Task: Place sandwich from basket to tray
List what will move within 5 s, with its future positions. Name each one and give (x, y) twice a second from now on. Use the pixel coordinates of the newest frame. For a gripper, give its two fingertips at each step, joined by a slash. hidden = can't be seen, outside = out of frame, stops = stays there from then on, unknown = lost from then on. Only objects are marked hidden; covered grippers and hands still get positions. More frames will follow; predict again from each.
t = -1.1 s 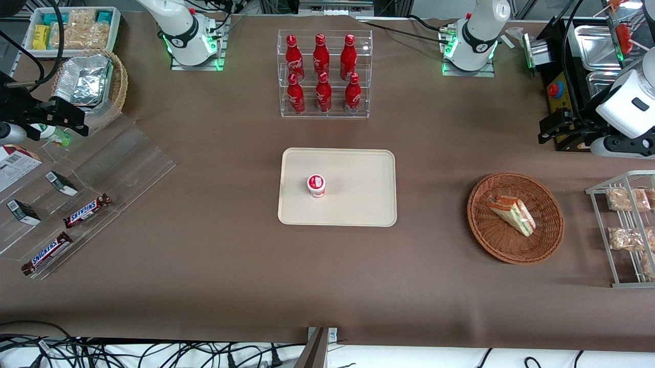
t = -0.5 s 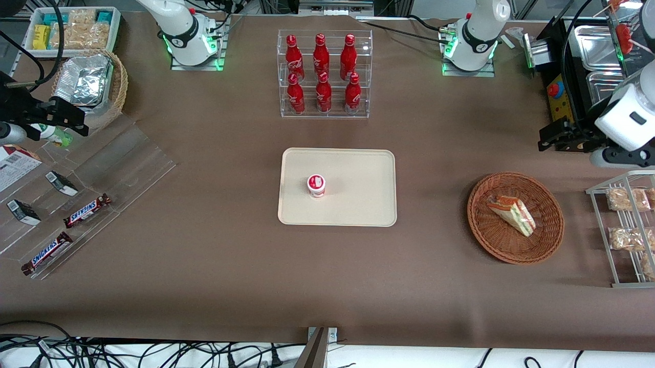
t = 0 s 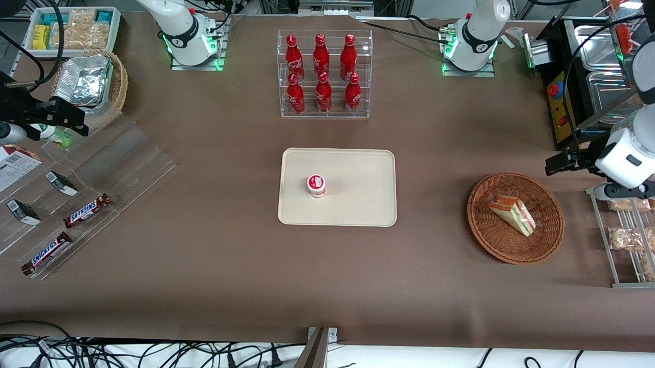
wrapped triangular sandwich: (514, 215) (514, 215) (514, 215) (514, 215) (514, 215) (514, 215) (514, 215) (516, 215) (522, 214) (479, 204) (431, 193)
gripper: (548, 172)/(587, 170) (535, 197)/(566, 185) (532, 205)/(557, 188) (520, 218)/(541, 198) (513, 222)/(532, 202) (503, 221)/(521, 201) (504, 216)/(516, 203) (514, 214)/(517, 209) (519, 209)/(523, 205) (477, 199)/(483, 196) (418, 178)/(423, 177)

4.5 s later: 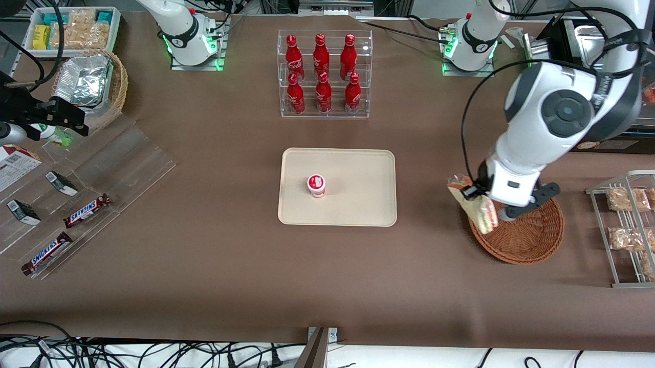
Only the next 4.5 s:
wrapped triangular sandwich: (475, 203) (427, 192) (385, 182) (371, 185) stops
gripper: (472, 198)/(477, 195) (413, 177)/(418, 175) (377, 172)/(382, 171) (365, 175)/(371, 175) (362, 176)/(368, 176) (358, 175)/(372, 176) (355, 184)/(383, 183) (399, 201)/(431, 192) (429, 209)/(462, 195) (472, 197)/(508, 186)

